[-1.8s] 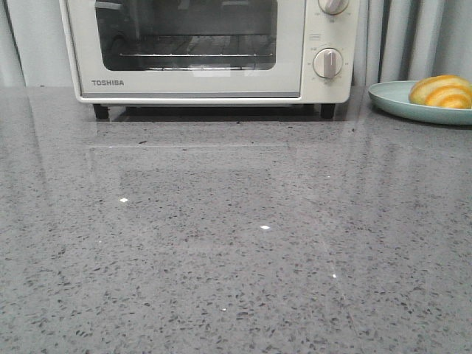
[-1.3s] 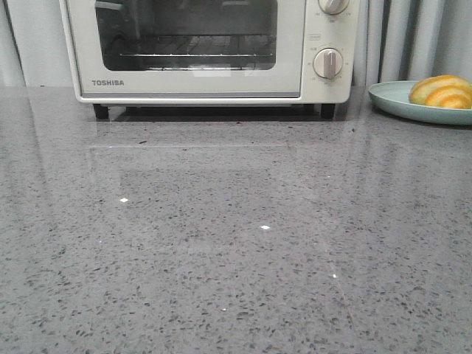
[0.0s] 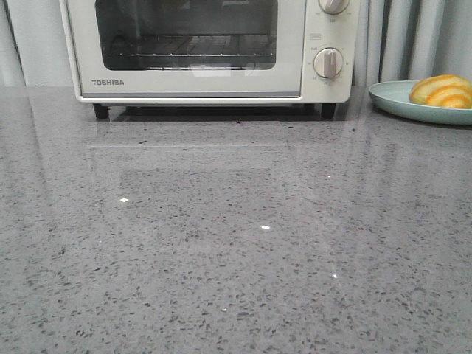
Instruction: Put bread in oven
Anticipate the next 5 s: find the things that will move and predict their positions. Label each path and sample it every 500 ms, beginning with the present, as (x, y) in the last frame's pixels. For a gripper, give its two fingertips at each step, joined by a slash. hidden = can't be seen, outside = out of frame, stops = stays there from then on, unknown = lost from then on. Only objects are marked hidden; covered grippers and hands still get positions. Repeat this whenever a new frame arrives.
oven door with glass window: (187, 43) (187, 43) (187, 43) (187, 43) (187, 43) (187, 43) (181, 63) (179, 108) (178, 118) stops
left gripper: outside outside outside outside outside outside (144, 77)/(136, 16) (129, 130)/(128, 69) outside outside outside

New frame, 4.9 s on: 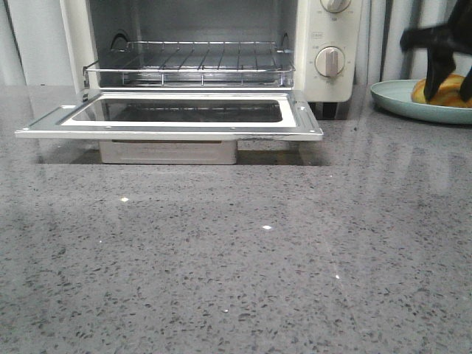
golden croissant bread: (444, 92) (457, 60) hidden (170, 30) (201, 37) (206, 42) stops
right gripper: (428, 101)/(465, 101) (462, 73)/(471, 66) outside (201, 52)/(196, 35) (226, 55)/(232, 43) (205, 69)/(261, 46) outside outside outside outside outside

